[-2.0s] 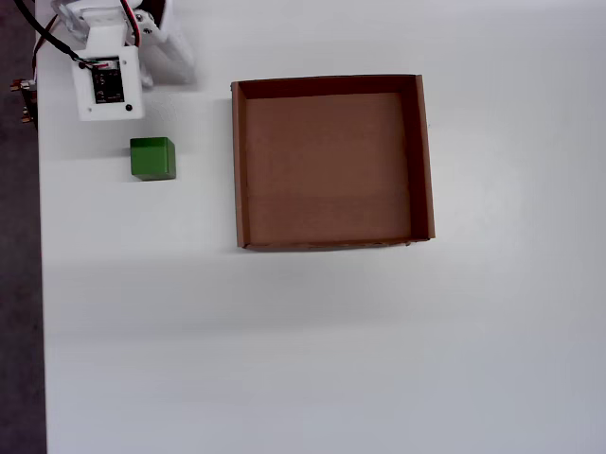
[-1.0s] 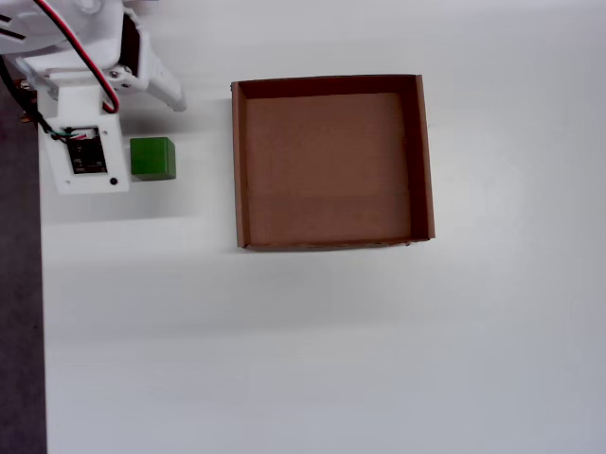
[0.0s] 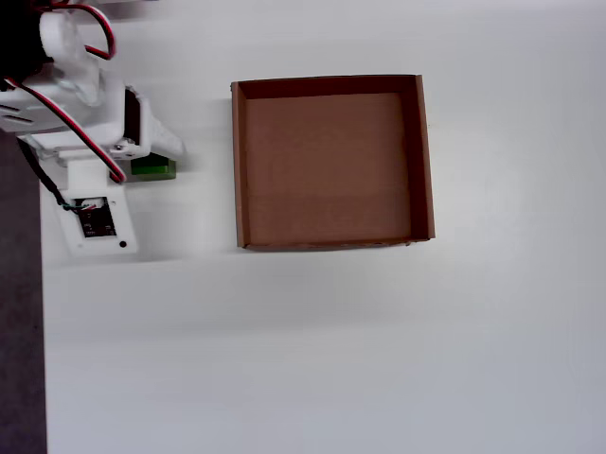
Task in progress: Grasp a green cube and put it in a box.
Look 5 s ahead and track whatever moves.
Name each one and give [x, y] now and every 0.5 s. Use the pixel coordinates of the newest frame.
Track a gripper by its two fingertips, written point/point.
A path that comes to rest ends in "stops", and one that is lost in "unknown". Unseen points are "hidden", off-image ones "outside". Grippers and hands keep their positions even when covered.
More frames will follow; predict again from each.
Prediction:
green cube: [153, 159] [153, 159] [153, 159] [153, 159] [152, 158] [156, 162] [177, 183] [225, 202] [296, 190] [321, 167] [322, 164]
white robot gripper: [183, 155]/[126, 166] [184, 155]/[131, 165] [180, 153]/[134, 162] [177, 152]/[135, 162] [176, 151]/[134, 161] [180, 154]/[136, 165] [201, 174]/[155, 185] [251, 194]/[201, 204] [324, 183]/[272, 194] [347, 161]/[298, 173] [346, 159]/[300, 169]

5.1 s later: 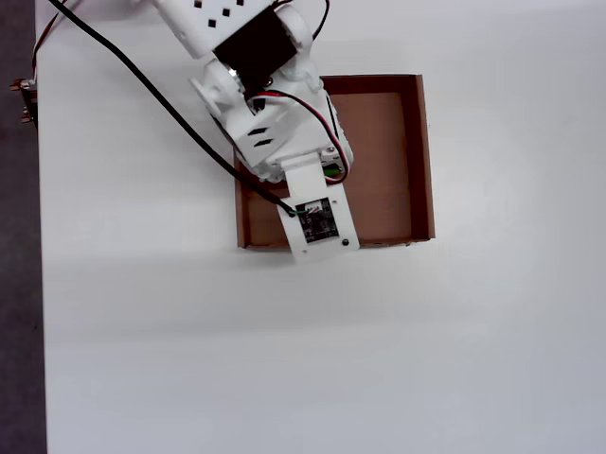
white robot gripper: [346, 159]/[300, 169] [341, 154]/[291, 165] [310, 166]/[261, 174] [279, 177]/[231, 183] [248, 188]/[202, 192] [209, 154]/[166, 159] [177, 121]/[138, 128] [174, 97]/[135, 104] [172, 81]/[134, 89] [173, 78]/[134, 84] [185, 78]/[143, 85]

